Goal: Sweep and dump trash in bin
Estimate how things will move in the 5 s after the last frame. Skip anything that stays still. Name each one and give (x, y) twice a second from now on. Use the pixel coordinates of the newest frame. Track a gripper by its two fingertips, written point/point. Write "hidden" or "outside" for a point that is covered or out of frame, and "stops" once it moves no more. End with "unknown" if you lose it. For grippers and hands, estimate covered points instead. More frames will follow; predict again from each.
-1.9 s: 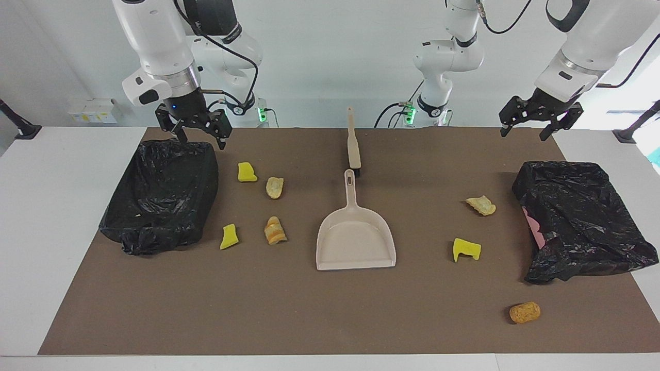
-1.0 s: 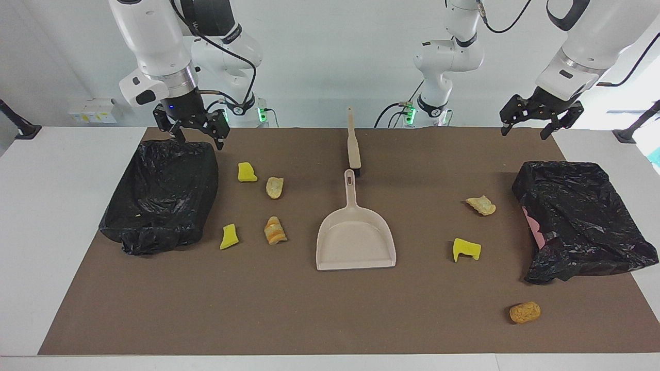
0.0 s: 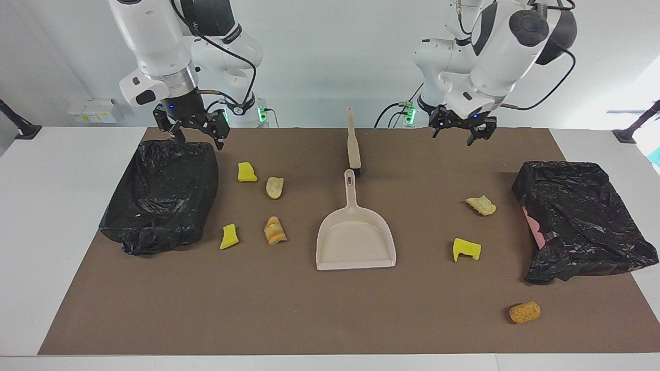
beige hand brush: (354, 145) (354, 145) (354, 145) (354, 145) (354, 145) (376, 160) (414, 177) (459, 180) (488, 182) (468, 191) (457, 197)
croissant piece: (481, 205) (481, 205) (481, 205) (481, 205) (481, 205) (481, 205) (481, 205) (482, 204) (478, 203) (455, 208) (434, 212)
robot's left gripper: (434, 137)/(465, 143) (381, 133)/(409, 139) (352, 134)/(377, 139) (342, 132)/(365, 136) (347, 134)/(356, 135) (366, 145)/(372, 145) (402, 165)/(409, 163) (450, 176)/(455, 171) (478, 172)/(484, 168) (463, 179)/(470, 178) (436, 177)/(444, 178)
robot's right gripper: (184, 143)/(219, 148) (184, 143)/(219, 148) (184, 143)/(219, 148) (186, 144)/(221, 148) (226, 168)/(261, 171) (263, 191)/(296, 192) (312, 189)/(343, 189) (339, 194)/(367, 194) (341, 199)/(358, 199) (345, 200)/(354, 199) (330, 203)/(338, 199)

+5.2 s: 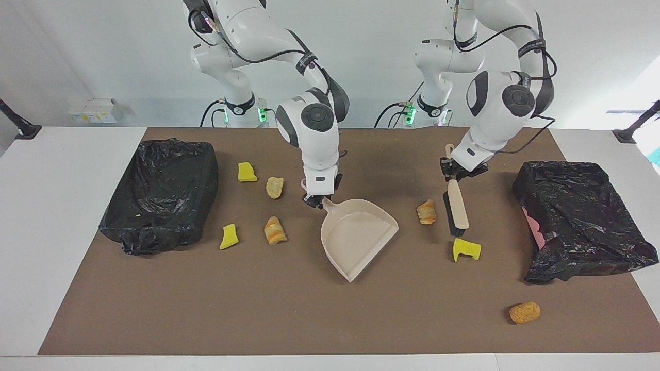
beige dustpan: (353, 232) (340, 225) (338, 223) stops
beige hand brush: (455, 199) (505, 228) (531, 254) (556, 292) (548, 304) (533, 297) (498, 273) (458, 238) (454, 229) (468, 240) (508, 282)
yellow sponge scrap: (466, 249) (466, 249) (466, 249) (466, 249) (466, 249) (466, 249) (458, 246) (439, 235) (428, 229) stops
golden brown bread piece: (525, 312) (525, 312) (525, 312) (525, 312) (525, 312) (518, 307) (497, 293) (480, 286) (477, 295) stops
robot's left gripper: (447, 180)/(455, 181) (490, 209)/(498, 209) (530, 243)/(539, 242) (548, 268)/(559, 269) (538, 281)/(549, 282) (519, 269)/(529, 271) (480, 233)/(489, 236) (452, 204)/(460, 207) (469, 217)/(478, 221) (504, 250)/(514, 253) (508, 272)/(517, 275)
robot's right gripper: (321, 207)/(328, 201) (304, 216)/(307, 208) (301, 219)/(302, 211) stops

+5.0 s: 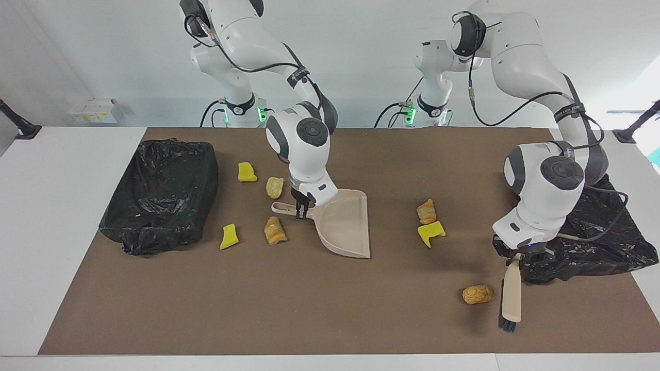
beige hand brush: (511, 286) (502, 291) (475, 263) (438, 221) (441, 211) (451, 198) (446, 196) (418, 202) (367, 200) (360, 199) (416, 221)
croissant piece: (427, 212) (427, 212) (427, 209) (428, 204) (427, 205) (427, 205) (425, 206) (398, 212) (348, 223) (334, 228) (333, 228)
yellow sponge scrap: (430, 232) (430, 232) (425, 226) (416, 215) (416, 214) (416, 214) (414, 215) (393, 227) (366, 237) (347, 242) (351, 239)
golden brown bread piece: (477, 295) (477, 295) (452, 270) (417, 232) (414, 230) (414, 230) (413, 231) (402, 241) (394, 244) stops
robot's left gripper: (508, 272)/(518, 275) (490, 256)/(499, 260) (469, 221)/(477, 225) (443, 200)/(450, 204) (439, 189)/(447, 191) (445, 179)/(453, 179) (435, 180)/(441, 180) (407, 187)/(414, 187) (360, 187)/(367, 188) (351, 180)/(359, 181) (409, 204)/(416, 204)

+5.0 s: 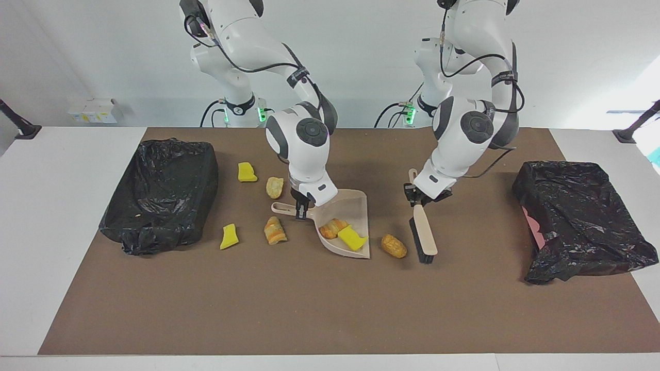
beige dustpan: (337, 221) (337, 221) (337, 221) (337, 221) (333, 220) (299, 220) (262, 218) (209, 200) (179, 181) (162, 173) (147, 171)
beige hand brush: (422, 224) (429, 230) (393, 221) (370, 212) (397, 212) (386, 188) (375, 167) stops
croissant piece: (333, 228) (333, 228) (334, 228) (332, 227) (328, 226) (295, 225) (258, 223) (204, 205) (175, 185) (158, 178) (153, 177)
yellow sponge scrap: (352, 239) (352, 239) (346, 239) (341, 237) (336, 237) (301, 238) (263, 237) (205, 217) (176, 197) (161, 190) (156, 190)
golden brown bread piece: (393, 245) (393, 245) (366, 227) (345, 201) (345, 210) (313, 209) (278, 207) (226, 188) (196, 169) (179, 163) (177, 163)
robot's left gripper: (412, 205)/(420, 206) (417, 213)/(424, 215) (376, 195)/(382, 199) (379, 194)/(386, 196) (398, 191)/(405, 191) (379, 171)/(386, 170) (363, 153)/(370, 152) (367, 163)/(385, 160) (401, 197)/(427, 194) (456, 208)/(485, 207) (491, 180)/(522, 181)
robot's right gripper: (300, 220)/(301, 211) (300, 220)/(301, 211) (300, 220)/(301, 212) (300, 220)/(301, 212) (299, 220)/(301, 212) (274, 225)/(276, 216) (214, 216)/(217, 207) (162, 198)/(167, 188) (125, 173)/(129, 165) (109, 168)/(112, 159) (103, 160)/(107, 152)

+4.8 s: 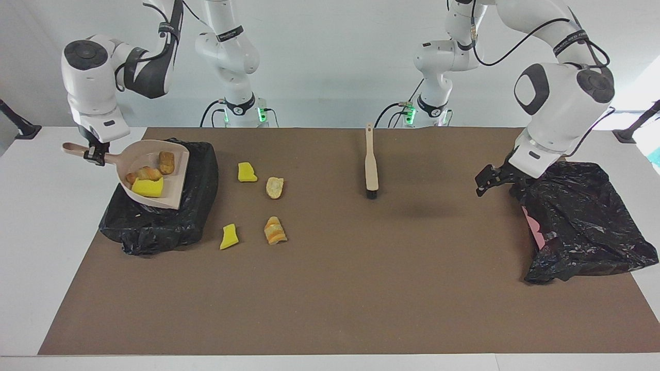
beige dustpan: (147, 171) (147, 171) (132, 165) (129, 158) (127, 156) (127, 160) (146, 174) (237, 211) (285, 238) (305, 234) (334, 236)
croissant piece: (142, 176) (174, 179) (180, 180) (178, 183) (178, 183) (178, 183) hidden (178, 183) stops
yellow sponge scrap: (147, 188) (171, 194) (177, 202) (176, 203) (162, 207) (162, 207) hidden (162, 207) stops
golden brown bread piece: (166, 163) (197, 164) (194, 164) (194, 164) (194, 164) (194, 164) (194, 164) hidden (194, 164) stops
robot's left gripper: (482, 192)/(513, 192) (501, 162)/(535, 162) (501, 149)/(537, 149) (506, 148)/(541, 148) stops
robot's right gripper: (100, 163)/(104, 155) (104, 158)/(107, 150) (89, 150)/(92, 141) (85, 141)/(88, 132) (82, 137)/(84, 128) (79, 141)/(83, 132) (119, 164)/(126, 157) (206, 186)/(214, 180) (270, 196)/(281, 194) (302, 187)/(313, 186) (327, 190)/(338, 190)

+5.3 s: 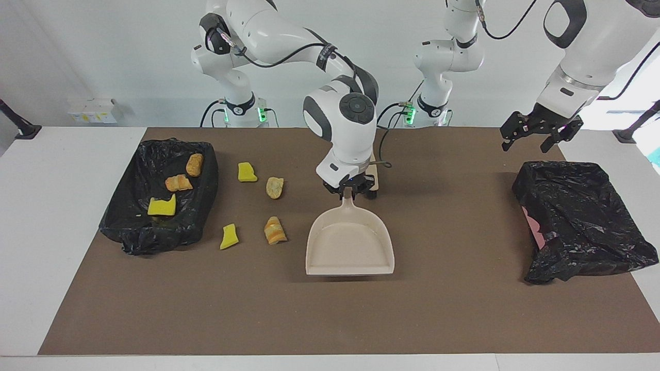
beige dustpan: (350, 237) (374, 253) (385, 253) stops
beige hand brush: (371, 167) hidden hidden hidden (371, 167) (371, 167) (371, 167) (371, 167) (371, 167) (364, 160) (358, 154)
robot's left gripper: (506, 148)/(542, 150) (506, 148)/(542, 150) (506, 148)/(542, 150) (506, 149)/(542, 150) (490, 160)/(527, 163) (445, 195)/(479, 199) (390, 209)/(421, 211) (369, 203)/(397, 203) (373, 204)/(387, 204) (379, 207)/(388, 207) (405, 197)/(415, 200)
robot's right gripper: (342, 199)/(352, 199) (364, 216)/(374, 215) (373, 216)/(383, 216) (374, 213)/(388, 211) (375, 171)/(396, 169) (364, 141)/(384, 140) (357, 139)/(374, 138) (362, 139)/(374, 139) (365, 139)/(372, 139) (350, 125)/(357, 125) (295, 118)/(302, 121)

